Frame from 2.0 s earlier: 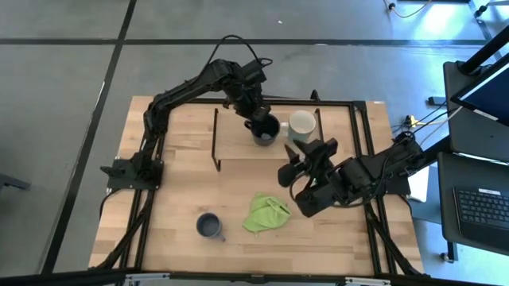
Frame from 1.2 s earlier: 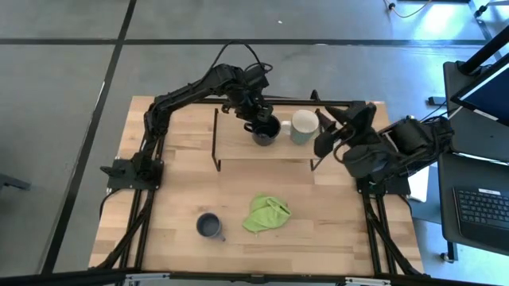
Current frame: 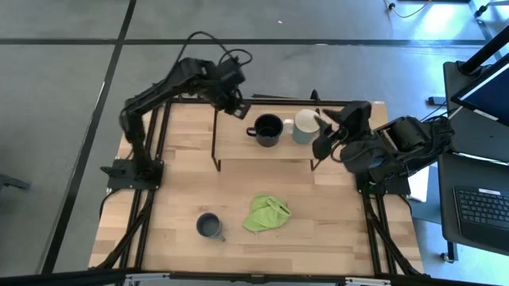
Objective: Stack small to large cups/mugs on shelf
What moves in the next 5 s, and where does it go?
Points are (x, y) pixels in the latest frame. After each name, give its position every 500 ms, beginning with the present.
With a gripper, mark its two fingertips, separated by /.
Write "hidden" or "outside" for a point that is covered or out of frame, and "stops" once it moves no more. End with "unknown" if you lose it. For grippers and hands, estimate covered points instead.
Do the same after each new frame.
robot's left gripper: (232, 110)/(235, 111) (198, 169)/(200, 171) (202, 170)/(204, 171) (208, 166)/(210, 168) (209, 166)/(210, 168) (211, 162)/(213, 164) (212, 159)/(214, 161) (213, 158)/(215, 160) (200, 165)/(201, 168) (201, 204)/(202, 207) (197, 205)/(197, 209)
robot's right gripper: (314, 117)/(322, 111) (309, 126)/(316, 120) (312, 118)/(314, 117) (297, 95)/(297, 94) (294, 101)/(294, 101) (292, 111)/(292, 111) (289, 119)/(289, 119) (276, 108)/(276, 108) (273, 99)/(276, 95) (272, 136)/(276, 129) (281, 151)/(286, 142)

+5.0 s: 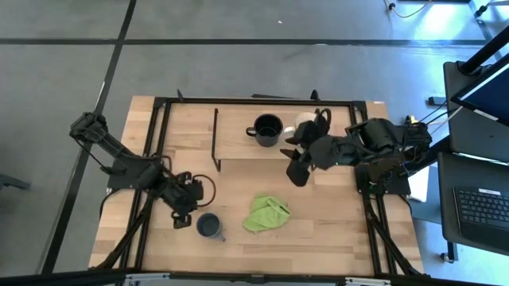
small grey mug: (210, 226) (210, 226) (210, 226) hidden hidden hidden (218, 178) (213, 188) (207, 208) stops
robot's left gripper: (197, 205)/(197, 209) (198, 216)/(200, 220) (199, 219)/(201, 224) (203, 218)/(203, 219) (209, 213)/(209, 213) (207, 199)/(207, 199) (231, 150)/(231, 150) (222, 181)/(222, 181) (217, 207)/(217, 207) (214, 208)/(214, 208) (213, 208)/(213, 208)
robot's right gripper: (281, 151)/(286, 142) (293, 153)/(299, 145) (295, 154)/(302, 146) (296, 156)/(303, 147) (298, 155)/(305, 147) stops

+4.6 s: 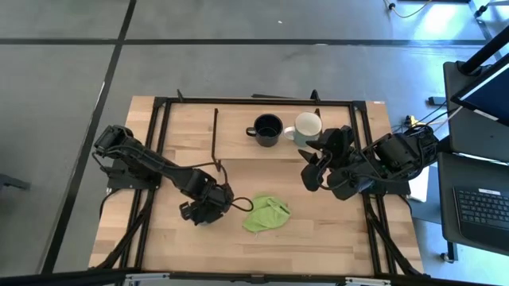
small grey mug: (205, 212) (206, 211) (206, 210) (207, 209) (206, 208) (206, 208) (206, 208) (207, 209) (208, 208) (214, 185) (226, 150)
robot's left gripper: (213, 208)/(213, 208) (213, 208)/(212, 208) (218, 203)/(216, 204) (214, 196)/(213, 199) (194, 196)/(196, 200) (197, 195)/(200, 197) (194, 198)/(198, 200) (195, 200)/(199, 202) (200, 204)/(200, 205) (204, 179)/(204, 179) (217, 138)/(217, 138)

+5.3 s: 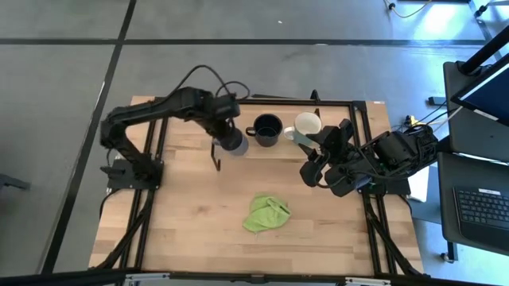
robot's left gripper: (225, 134)/(225, 134) (223, 123)/(223, 123) (224, 126)/(224, 126) (224, 125)/(224, 125) (228, 118)/(230, 120) (204, 101)/(206, 105) (211, 149)/(210, 153) (188, 151)/(187, 154) (188, 157)/(187, 161) (193, 161)/(194, 164) (194, 164)/(194, 167)
robot's right gripper: (299, 145)/(307, 136) (299, 145)/(307, 136) (299, 145)/(307, 136) (299, 145)/(307, 136) (299, 145)/(307, 136) (325, 123)/(332, 113) (355, 136)/(356, 124) (358, 157)/(356, 146) (366, 157)/(362, 147) (352, 169)/(349, 160) (332, 187)/(332, 177)

